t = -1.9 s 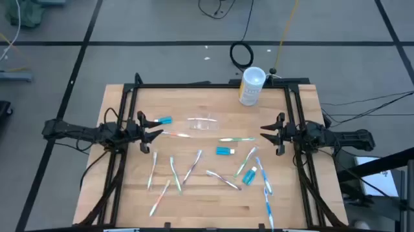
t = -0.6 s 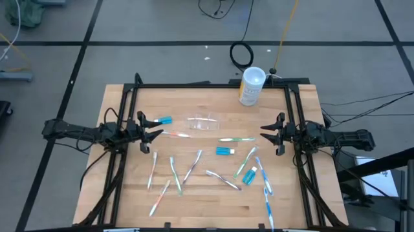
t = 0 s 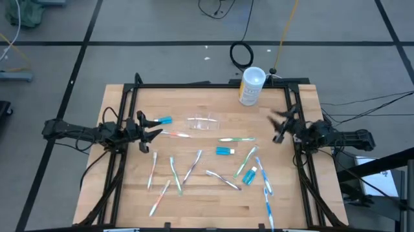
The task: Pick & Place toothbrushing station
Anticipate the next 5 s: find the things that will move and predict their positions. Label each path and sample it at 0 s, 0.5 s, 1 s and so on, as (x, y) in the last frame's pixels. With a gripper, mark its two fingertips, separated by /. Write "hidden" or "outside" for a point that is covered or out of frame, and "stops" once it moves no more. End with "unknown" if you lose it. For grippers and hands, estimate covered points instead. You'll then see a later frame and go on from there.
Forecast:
red and white toothbrush: (173, 134) (173, 134) (173, 134) (173, 134) (173, 134) (173, 134) (177, 134) (179, 129) (180, 116) (185, 106) (186, 105)
robot's left gripper: (162, 123)/(163, 130) (159, 116)/(160, 121) (163, 124)/(166, 128) (163, 122)/(167, 127) (156, 129)/(159, 134) (154, 131)/(157, 136) (155, 132)/(156, 132) (165, 119)/(165, 120) (184, 100)/(184, 100) (188, 92)/(188, 92) (188, 90)/(188, 90)
robot's right gripper: (271, 113)/(274, 108) (280, 105)/(284, 100) (274, 108)/(278, 104) stops

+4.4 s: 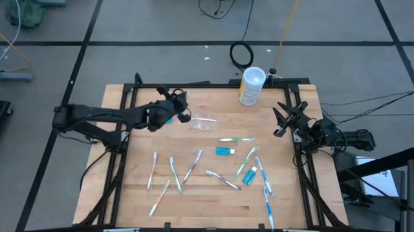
robot's left gripper: (187, 92)/(187, 92) (189, 92)/(189, 92) (188, 92)/(188, 92) (185, 89)/(185, 90) (185, 89)/(185, 89) (185, 95)/(185, 95) (187, 103)/(187, 104) (184, 102)/(187, 106) (184, 103)/(188, 107) (184, 100)/(188, 104) (184, 99)/(188, 102)
robot's right gripper: (273, 109)/(277, 105) (273, 109)/(277, 105) (273, 109)/(276, 105) (273, 109)/(277, 105) (273, 109)/(277, 105) (273, 109)/(276, 105) (273, 109)/(276, 105) (273, 109)/(276, 105) (273, 109)/(276, 105) (258, 117)/(260, 113) (251, 130)/(253, 126)

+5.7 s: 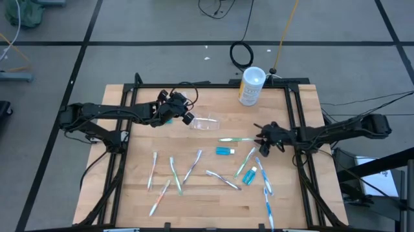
green and white toothbrush: (237, 139) (237, 139) (236, 139) (236, 139) (236, 139) (236, 139) (236, 138) (235, 139) (232, 139) (229, 140) (228, 140)
robot's left gripper: (184, 99)/(188, 102) (184, 99)/(188, 102) (184, 99)/(188, 102) (184, 99)/(188, 102) (184, 99)/(188, 102) (184, 99)/(188, 102) (184, 99)/(188, 102) (184, 99)/(188, 102) (184, 99)/(188, 102) (197, 106)/(200, 111) (222, 132)/(223, 137)
robot's right gripper: (253, 140)/(255, 136) (256, 140)/(257, 136) (255, 138)/(255, 137) (254, 137)/(254, 137) (252, 137)/(253, 136) (253, 139)/(255, 135) (253, 137)/(255, 133) (251, 139)/(252, 135) (249, 137)/(249, 136) (247, 135)/(247, 135) (245, 134)/(245, 134)

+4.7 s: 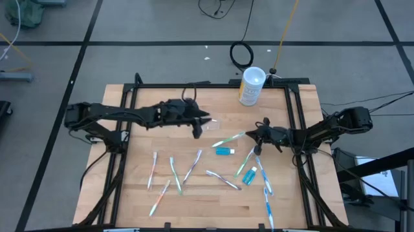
green and white toothbrush: (228, 140) (228, 141) (227, 142) (226, 142) (223, 144) (223, 142) (223, 136) (222, 132) (219, 130) stops
robot's left gripper: (211, 116)/(213, 121) (222, 137)/(223, 141) (220, 142)/(221, 146) (220, 143)/(221, 148) (220, 146)/(221, 148) (222, 145)/(222, 145) (224, 136)/(224, 137) (223, 134)/(223, 135) stops
robot's right gripper: (246, 134)/(246, 134) (244, 135)/(244, 135) (242, 136)/(242, 136) (241, 135)/(241, 135) (237, 136)/(237, 136) (236, 137)/(236, 137) (237, 132)/(238, 128) (221, 132)/(222, 126) (222, 132)/(222, 124) (217, 127)/(218, 120) (217, 125)/(217, 125)

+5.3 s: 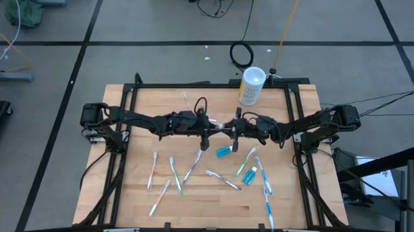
green and white toothbrush: (219, 130) (220, 126) (220, 117) (215, 119) (210, 118) stops
robot's left gripper: (220, 128)/(220, 131) (213, 118)/(216, 125) (212, 116)/(216, 123) (212, 115)/(216, 122) (211, 116)/(215, 122) (211, 116)/(215, 123) (209, 118)/(213, 126) (189, 128)/(193, 135) (171, 143)/(176, 148) (157, 155)/(163, 160) (149, 160)/(155, 165)
robot's right gripper: (217, 127)/(217, 126) (218, 118)/(218, 117) (216, 114)/(216, 113) (215, 116)/(216, 114) (215, 116)/(217, 112) (215, 117)/(217, 112) (220, 117)/(222, 113) stops

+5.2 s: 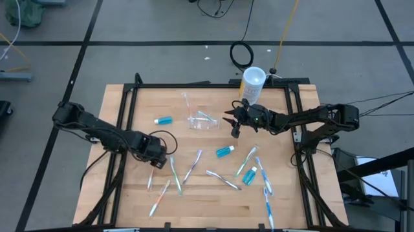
red and white toothbrush: (152, 171) (151, 169) (146, 165) (161, 157) (172, 148) hidden (181, 114) (180, 107) (184, 109) (186, 110) (187, 110)
robot's left gripper: (148, 158)/(154, 162) (149, 157)/(153, 160) (152, 157)/(153, 157) (167, 151)/(167, 151) (185, 138)/(185, 138) (195, 127)/(195, 127) (187, 103)/(187, 103) (183, 99)/(183, 99) (185, 101)/(185, 101) (186, 103)/(186, 103) (188, 103)/(188, 104)

